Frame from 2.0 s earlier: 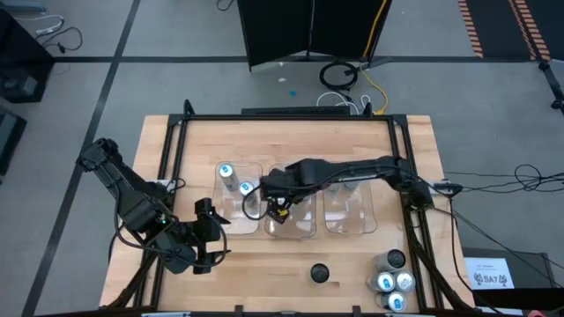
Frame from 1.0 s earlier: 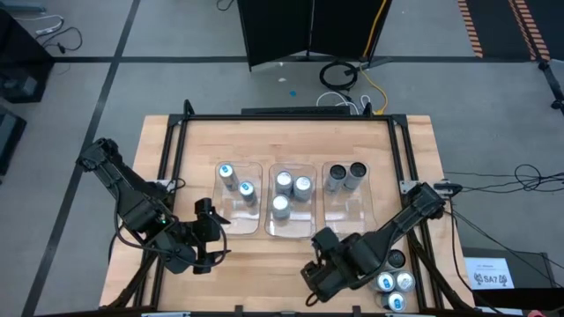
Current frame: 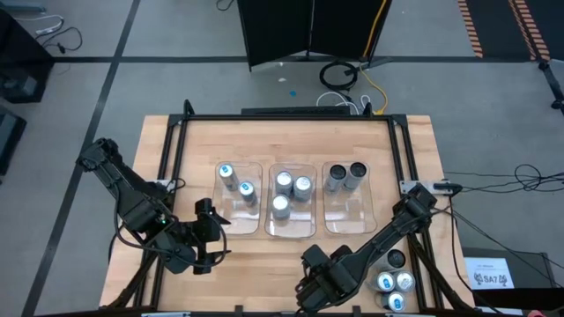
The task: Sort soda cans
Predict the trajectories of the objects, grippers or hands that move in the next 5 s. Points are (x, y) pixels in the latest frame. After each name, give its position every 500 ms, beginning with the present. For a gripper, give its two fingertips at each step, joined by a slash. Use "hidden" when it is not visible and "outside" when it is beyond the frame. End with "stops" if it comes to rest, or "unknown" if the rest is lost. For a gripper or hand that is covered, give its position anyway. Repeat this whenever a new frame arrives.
silver can with black top: hidden hidden (322, 240) (337, 214) (351, 187) hidden hidden hidden hidden (353, 194) (353, 194)
robot's right gripper: (311, 280)/(329, 265) (317, 277)/(330, 267) (315, 235)/(329, 225) (352, 204)/(367, 200) (360, 193)/(376, 190) (353, 198)/(368, 193) (349, 195)/(364, 190) (348, 195)/(363, 190) (348, 196)/(368, 189) (353, 208)/(373, 204) (379, 240)/(401, 237)

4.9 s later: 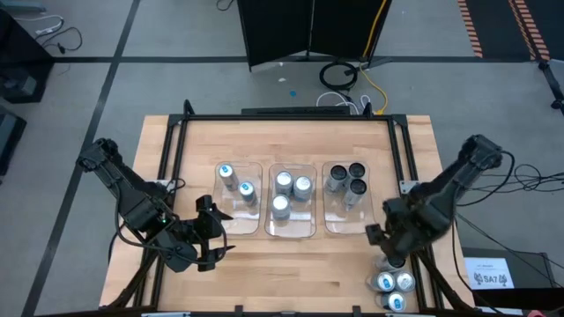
silver can with black top: (389, 261) hidden hidden (387, 248) (364, 226) hidden hidden hidden hidden (335, 195) (335, 195)
robot's right gripper: (375, 235)/(396, 232) (380, 256)/(402, 251) (385, 267)/(401, 263) (383, 257)/(398, 253) (368, 233)/(381, 227) (349, 211)/(363, 203) (335, 208)/(348, 199) (332, 201)/(345, 194) (329, 200)/(342, 194) (328, 200)/(344, 192) (328, 196)/(347, 188)

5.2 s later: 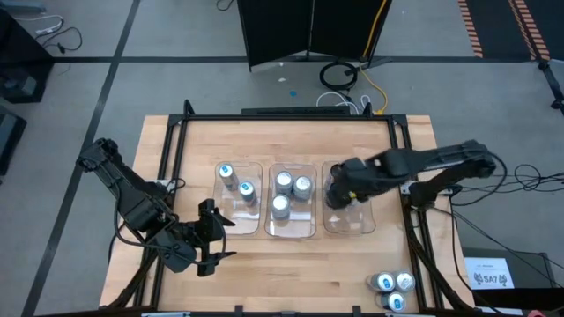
robot's right gripper: (335, 201)/(354, 194) (365, 245)/(387, 238) (378, 275)/(400, 269) (376, 287)/(397, 279) (375, 286)/(391, 280) (376, 286)/(391, 279) (354, 279)/(369, 273) (316, 262)/(330, 255) (295, 257)/(308, 246) (297, 259)/(311, 250) (292, 261)/(307, 251)

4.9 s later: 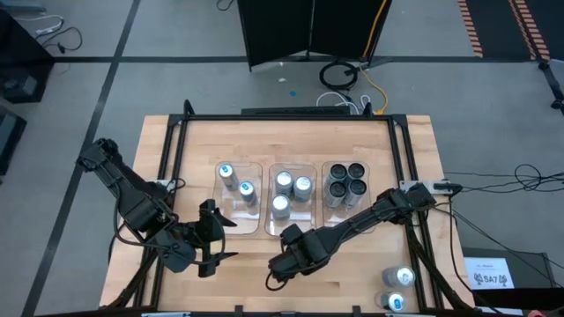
robot's left gripper: (237, 226)/(239, 253) (238, 226)/(239, 253) (250, 220)/(254, 246) (288, 243)/(287, 269) (304, 250)/(301, 275) (308, 247)/(308, 272) (308, 247)/(308, 272) (305, 251)/(305, 274) (303, 254)/(304, 270) (287, 230)/(290, 248) (255, 205)/(261, 221)
robot's right gripper: (293, 261)/(307, 251) (291, 261)/(309, 250) (294, 261)/(313, 247) (320, 287)/(335, 268) (342, 294)/(357, 275) (353, 299)/(367, 278) stops

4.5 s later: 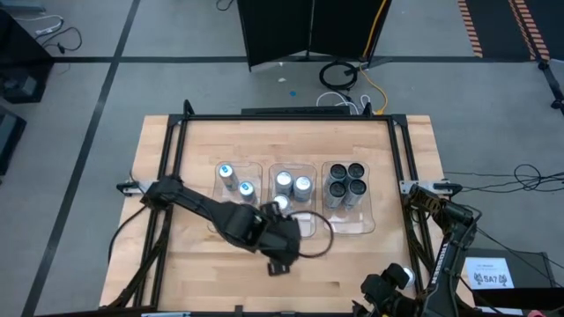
robot's left gripper: (287, 230)/(290, 248) (255, 205)/(261, 221) (228, 190)/(237, 204) (223, 181)/(232, 192) (223, 179)/(232, 190) (223, 180)/(232, 192) (222, 177)/(233, 192) (223, 173)/(233, 188) (231, 193)/(236, 210) stops
robot's right gripper: (353, 300)/(367, 279) (354, 301)/(368, 281) (357, 304)/(372, 285) (347, 296)/(364, 281) (334, 285)/(353, 273) (326, 282)/(345, 271) (326, 281)/(345, 270) (340, 279)/(362, 274) (367, 299)/(392, 295) (378, 307)/(402, 301) (384, 312)/(407, 304)

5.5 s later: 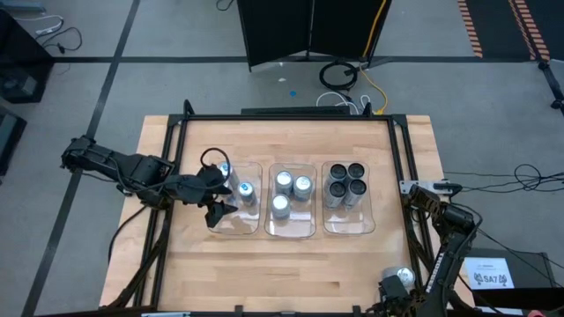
silver can with blue tab: hidden hidden (336, 269) (297, 251) (269, 242) hidden hidden hidden hidden hidden hidden
robot's left gripper: (232, 192)/(238, 208) (236, 193)/(242, 208) (236, 195)/(242, 210) (236, 196)/(241, 211) (228, 205)/(232, 222) (231, 206)/(236, 223) (250, 225)/(256, 242) (261, 235)/(267, 252) (262, 238)/(268, 255) stops
robot's right gripper: (386, 308)/(408, 300) (381, 307)/(398, 300) (353, 287)/(368, 278) (298, 254)/(307, 240) (267, 244)/(275, 230) (288, 255)/(296, 241) (312, 255)/(321, 242) (315, 261)/(324, 247) (312, 264)/(322, 249) (314, 264)/(324, 249) (308, 264)/(319, 248)

